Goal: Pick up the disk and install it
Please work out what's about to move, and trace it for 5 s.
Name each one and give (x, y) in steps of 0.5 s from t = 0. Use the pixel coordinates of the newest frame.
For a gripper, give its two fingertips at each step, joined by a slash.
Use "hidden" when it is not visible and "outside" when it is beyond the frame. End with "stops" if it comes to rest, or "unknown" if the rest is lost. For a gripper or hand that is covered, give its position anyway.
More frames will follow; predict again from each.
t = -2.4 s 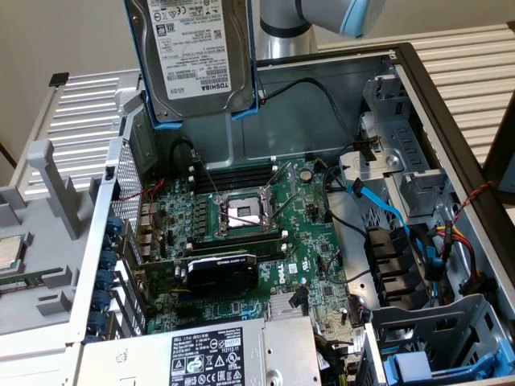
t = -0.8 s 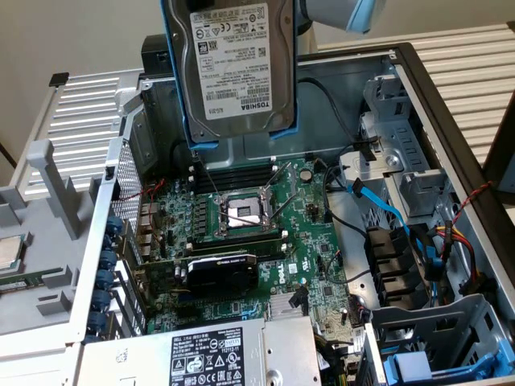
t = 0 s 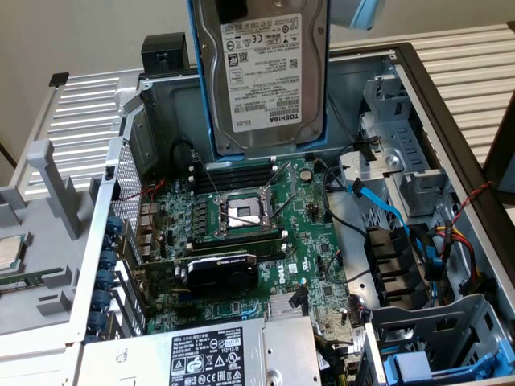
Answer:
hard disk in blue caddy: (262, 43) (277, 51) (291, 60) (306, 68) (322, 76) (343, 81) (356, 92) (377, 101) (400, 110) (423, 117) (445, 128)
black robot gripper: (233, 20)/(233, 11) (247, 28)/(247, 18) (262, 36)/(261, 26) (277, 44)/(275, 33) (294, 51)/(291, 40) (316, 56)/(313, 45) (329, 67)/(325, 55) (351, 77)/(346, 65) (377, 86)/(370, 74) (405, 94)/(396, 81) (431, 105)/(420, 92)

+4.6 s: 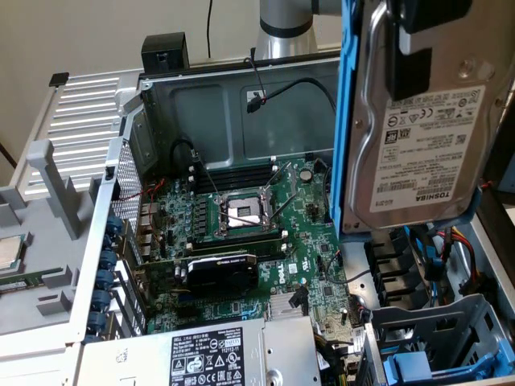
hard disk in blue caddy: (430, 119) (448, 130) (469, 143) (486, 154) (495, 166) (500, 174) (501, 176) (501, 177) (499, 180) (496, 189) (490, 203)
black robot gripper: (411, 96)/(402, 83) (435, 108)/(424, 94) (460, 121)/(447, 107) (484, 133)/(469, 119) (498, 148)/(483, 133) (506, 161)/(490, 145) (508, 163)/(492, 148) (508, 164)/(492, 149) (506, 169)/(490, 154) (502, 179)/(486, 164) (495, 196)/(479, 181)

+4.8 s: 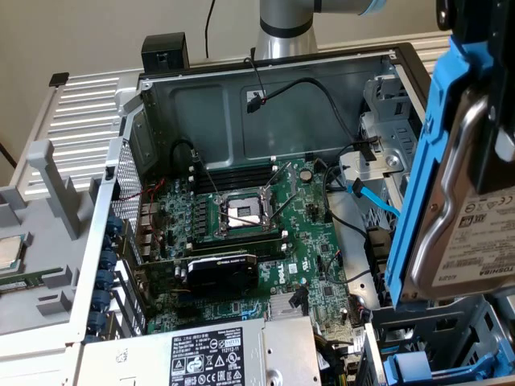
hard disk in blue caddy: (492, 198) (487, 210) (481, 221) (476, 232) (473, 240) (471, 238) (470, 238) (469, 240) stops
black robot gripper: (497, 190)/(482, 175) (490, 205)/(476, 190) (484, 220)/(470, 204) (478, 233)/(464, 218) (475, 242)/(462, 227) (472, 240)/(460, 225) (471, 241)/(458, 226) (471, 243)/(458, 228) stops

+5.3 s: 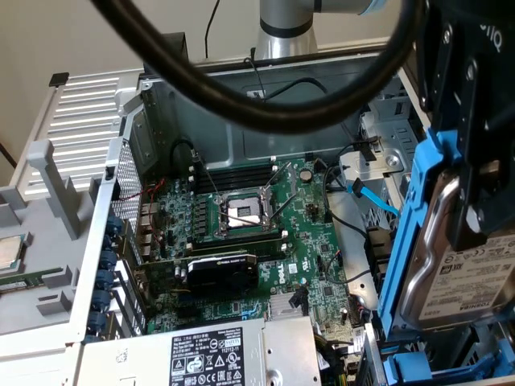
hard disk in blue caddy: (468, 244) (466, 246) (465, 249) (463, 251) (462, 253) (462, 254) (462, 255) stops
black robot gripper: (470, 247)/(457, 232) (467, 250)/(455, 235) (464, 254)/(452, 239) (461, 258)/(450, 242) (460, 260)/(449, 245) (460, 261)/(449, 246) (460, 263)/(449, 247) (460, 264)/(448, 249) stops

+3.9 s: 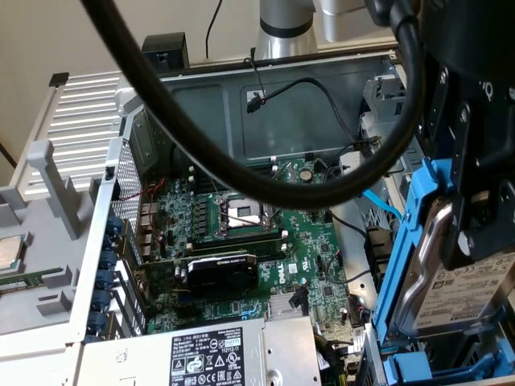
black robot gripper: (459, 265)/(448, 250) (459, 266)/(448, 251) (458, 267)/(447, 252) (458, 268)/(447, 253) (457, 269)/(446, 254) (456, 270)/(445, 255) (454, 271)/(443, 256) (452, 273)/(442, 257) stops

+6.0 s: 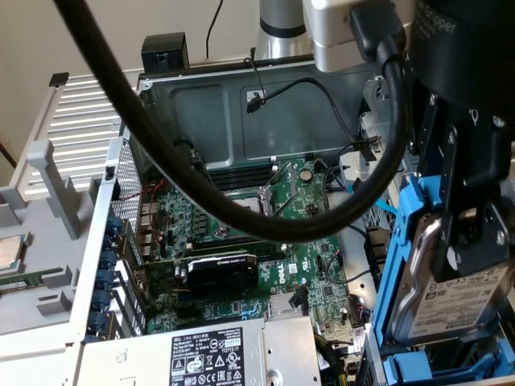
hard disk in blue caddy: (455, 265) (455, 265) (455, 266) (435, 314) (421, 349) stops
black robot gripper: (450, 278)/(439, 263) (450, 279)/(439, 264) (450, 281)/(439, 266) (453, 286)/(433, 246) (455, 289)/(429, 231) (455, 289)/(429, 231) (455, 289)/(429, 231) (454, 287)/(428, 230) (450, 279)/(427, 227) (453, 269)/(431, 217) (457, 261)/(435, 210)

